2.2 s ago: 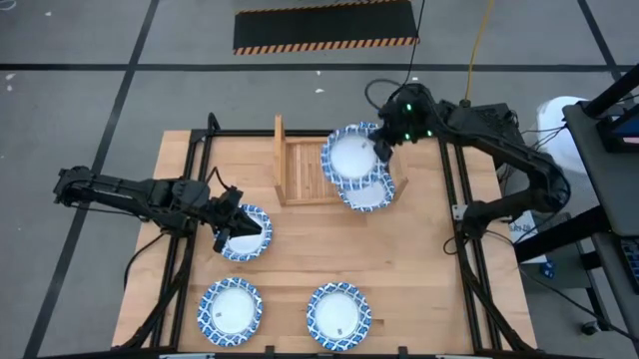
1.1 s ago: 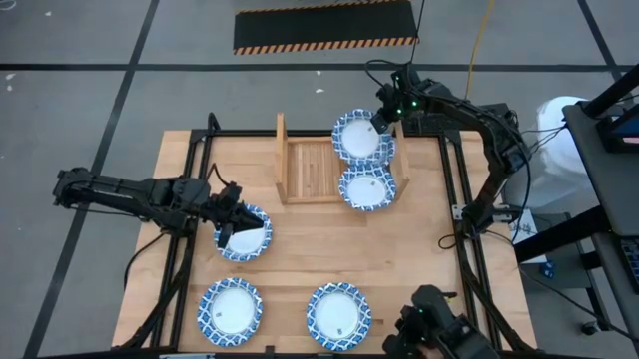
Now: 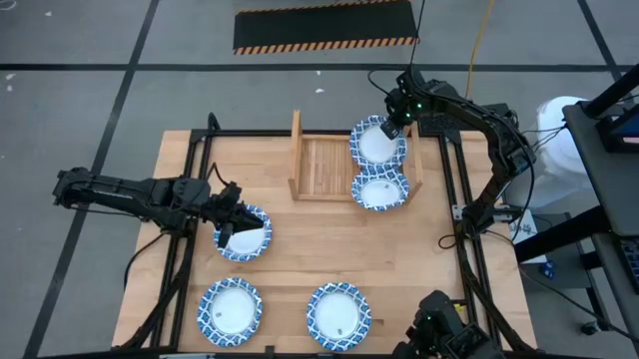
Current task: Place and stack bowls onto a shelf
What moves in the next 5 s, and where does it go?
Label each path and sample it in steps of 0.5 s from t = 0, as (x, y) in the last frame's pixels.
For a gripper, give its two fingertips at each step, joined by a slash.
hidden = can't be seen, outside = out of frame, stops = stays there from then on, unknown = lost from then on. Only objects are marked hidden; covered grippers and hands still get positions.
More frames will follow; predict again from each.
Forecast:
blue patterned bowl: (338, 316) (338, 316) (338, 316) (338, 316) (338, 316) (338, 316) (338, 316) (334, 317) (328, 318) (322, 313) (320, 276)
robot's left gripper: (264, 223)/(263, 226) (264, 223)/(263, 226) (264, 223)/(263, 226) (264, 223)/(263, 226) (263, 227)/(262, 230) (260, 236)/(259, 239) (259, 237)/(258, 240) stops
robot's right gripper: (388, 124)/(389, 123) (389, 112)/(394, 106) (414, 125)/(419, 119) (428, 180)/(429, 172) (401, 227)/(401, 220) (367, 268)/(367, 262) (360, 288)/(360, 282) (353, 300)/(353, 294) (348, 304)/(348, 297) (346, 300)/(346, 300) (343, 268)/(343, 268)

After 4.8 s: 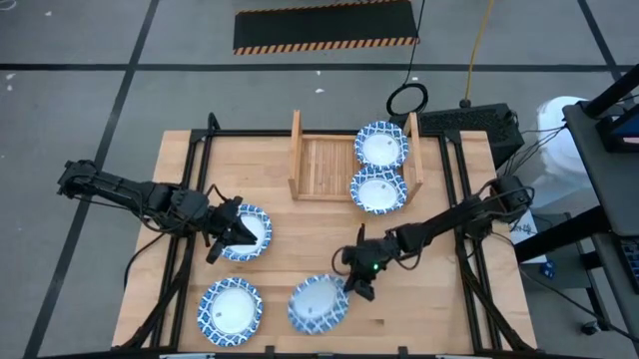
blue patterned bowl: (318, 304) (321, 233) (329, 153) (329, 139) (335, 146) (335, 151) (333, 157) (329, 155) (324, 154) stops
robot's left gripper: (257, 241)/(256, 244) (258, 237)/(257, 240) (261, 229)/(260, 233) (262, 223)/(262, 226) stops
robot's right gripper: (343, 290)/(343, 290) (348, 224)/(348, 224) (358, 148)/(358, 148) (355, 129)/(355, 129) (358, 133)/(358, 133) (356, 136)/(356, 136) (353, 139)/(353, 139) (349, 139)/(349, 135) (341, 146)/(340, 141) (327, 181)/(327, 180) (321, 187)/(321, 187)

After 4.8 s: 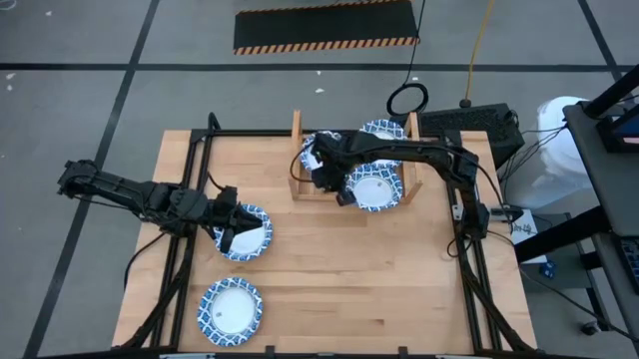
robot's left gripper: (262, 222)/(262, 225) (262, 222)/(262, 225) (262, 222)/(262, 225) (262, 222)/(262, 225) (262, 222)/(262, 225) (262, 222)/(262, 225) (262, 222)/(262, 225) (260, 233)/(260, 236) (258, 242)/(257, 244) (246, 264)/(245, 267) (246, 270)/(246, 270)
robot's right gripper: (325, 191)/(325, 191) (324, 187)/(324, 187) (324, 174)/(324, 174) (323, 186)/(323, 186) (326, 180)/(326, 180) (329, 175)/(329, 175) (330, 176)/(330, 176) (338, 164)/(338, 162) (344, 167)/(344, 159) (354, 165)/(353, 156) (357, 164)/(357, 155)

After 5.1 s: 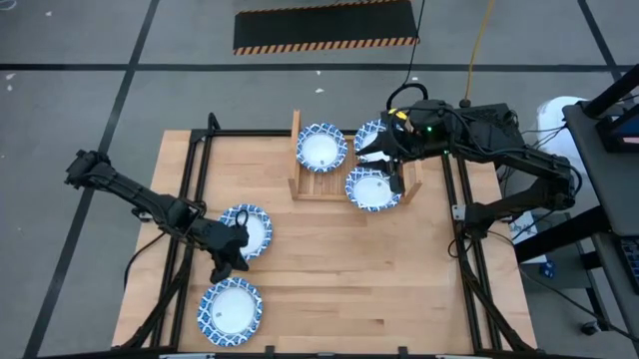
blue patterned bowl: (243, 232) (243, 232) (243, 232) (243, 232) (243, 232) (243, 241) stops
robot's left gripper: (247, 270)/(247, 271) (247, 267)/(248, 272) (249, 265)/(249, 271) (244, 255)/(244, 261) (242, 256)/(242, 261) (243, 263)/(243, 269) (248, 270)/(248, 276) (250, 271)/(251, 276) (254, 276)/(254, 281) (255, 273)/(255, 278) (254, 268)/(256, 274)

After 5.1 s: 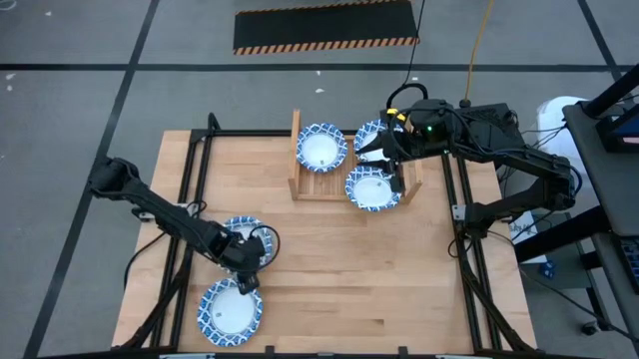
robot's left gripper: (254, 269)/(256, 274) (253, 269)/(255, 275) (249, 265)/(250, 271) (250, 265)/(251, 270) (251, 268)/(253, 273) (246, 265)/(248, 271) (246, 270)/(248, 276) (242, 271)/(244, 276) stops

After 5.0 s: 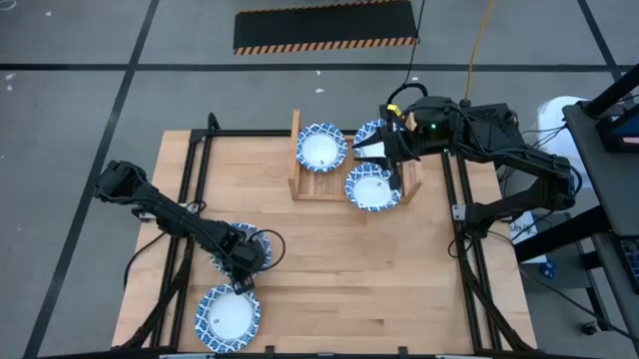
robot's left gripper: (242, 274)/(243, 278) (254, 273)/(254, 273) (250, 264)/(250, 266) (220, 229)/(222, 237) (217, 221)/(222, 226) (218, 224)/(223, 228) (222, 218)/(227, 221) (222, 223)/(227, 225) (222, 225)/(227, 229) (223, 228)/(227, 233) (226, 229)/(229, 232)

